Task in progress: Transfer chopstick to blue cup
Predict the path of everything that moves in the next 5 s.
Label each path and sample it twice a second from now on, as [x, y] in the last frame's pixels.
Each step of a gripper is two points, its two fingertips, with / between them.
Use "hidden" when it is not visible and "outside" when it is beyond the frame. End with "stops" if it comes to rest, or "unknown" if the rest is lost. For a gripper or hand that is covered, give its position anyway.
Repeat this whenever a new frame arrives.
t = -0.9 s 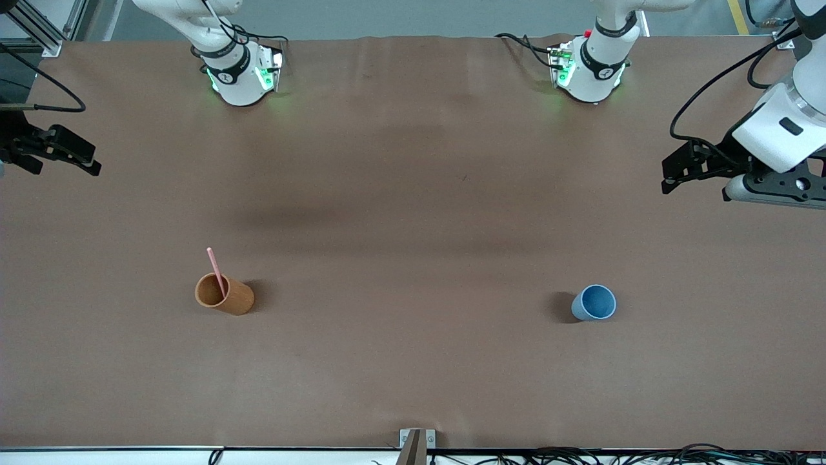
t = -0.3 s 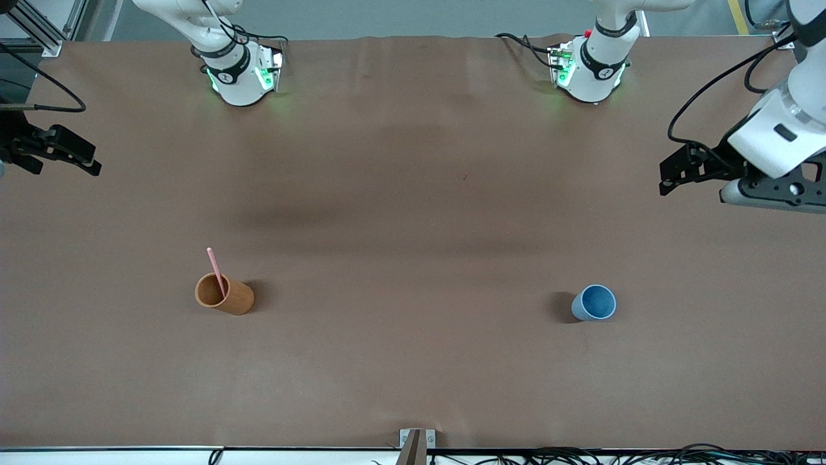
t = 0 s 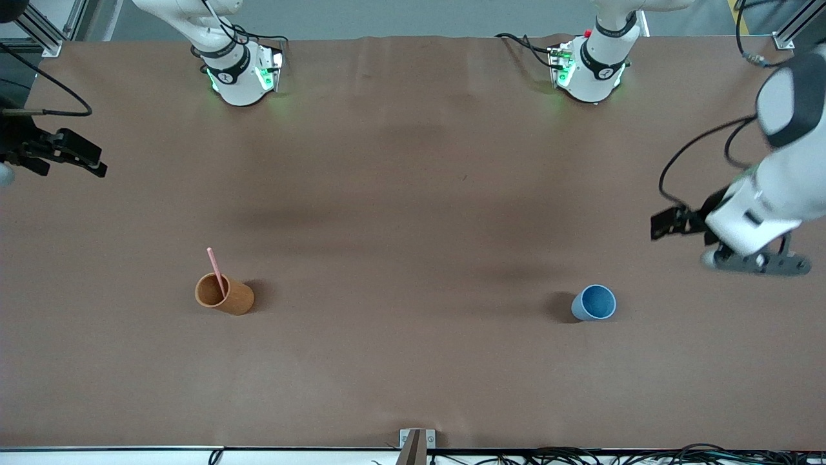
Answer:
pink chopstick: [218, 275] [218, 275] [218, 275] [218, 275] [218, 275] [220, 279] [191, 257] [164, 232] [189, 208] [270, 209] [350, 215]
blue cup: [594, 304] [594, 304] [594, 304] [594, 304] [591, 307] [517, 275] [471, 262] [436, 254] stops
robot's left gripper: [653, 236]/[702, 240] [614, 295]/[655, 299] [596, 308]/[633, 311] [598, 311]/[617, 311] [604, 311]/[606, 311] [533, 276]/[535, 275] [467, 249]/[468, 248] [447, 251]/[448, 250] [446, 255]/[448, 255] [442, 260]/[453, 256] [448, 258]/[486, 246]
robot's right gripper: [53, 172]/[106, 173] [115, 210]/[160, 208] [188, 241]/[225, 238] [204, 255]/[228, 254] [211, 256]/[220, 255] [208, 259]/[212, 258] [183, 250]/[187, 249] [130, 198]/[135, 198] [164, 179]/[169, 179] [274, 169]/[278, 170] [340, 187]/[344, 188]

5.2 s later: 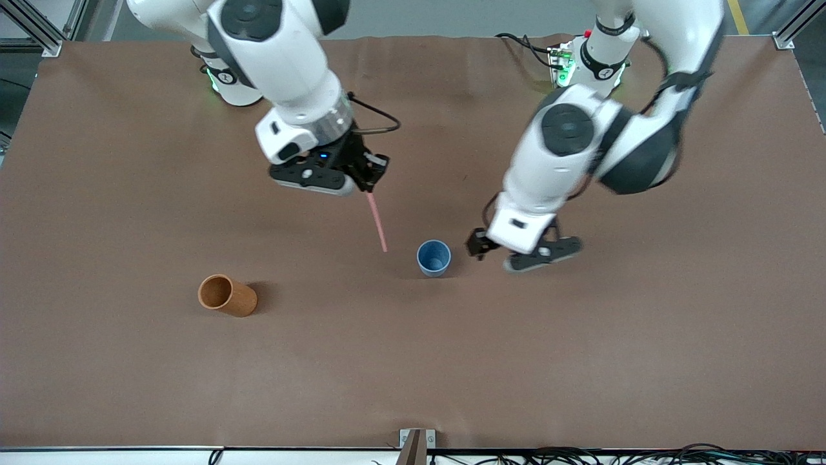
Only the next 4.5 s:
pink chopstick: [377, 220] [427, 226] [441, 225] [434, 236] stops
robot's left gripper: [480, 256]/[521, 244] [632, 224]/[683, 227] [678, 170]/[734, 178] [681, 165]/[737, 173] [686, 166]/[742, 174] [686, 167]/[743, 174] [686, 167]/[742, 174] [683, 167]/[740, 176] [678, 174]/[733, 181] [681, 174]/[736, 181]
robot's right gripper: [368, 188]/[373, 188] [427, 196]/[431, 197] [437, 195]/[442, 196] [417, 204]/[445, 208] [302, 210]/[349, 218] [147, 201]/[194, 210] [72, 190]/[119, 197] [23, 161]/[79, 166] [36, 142]/[91, 145] [38, 145]/[92, 148]

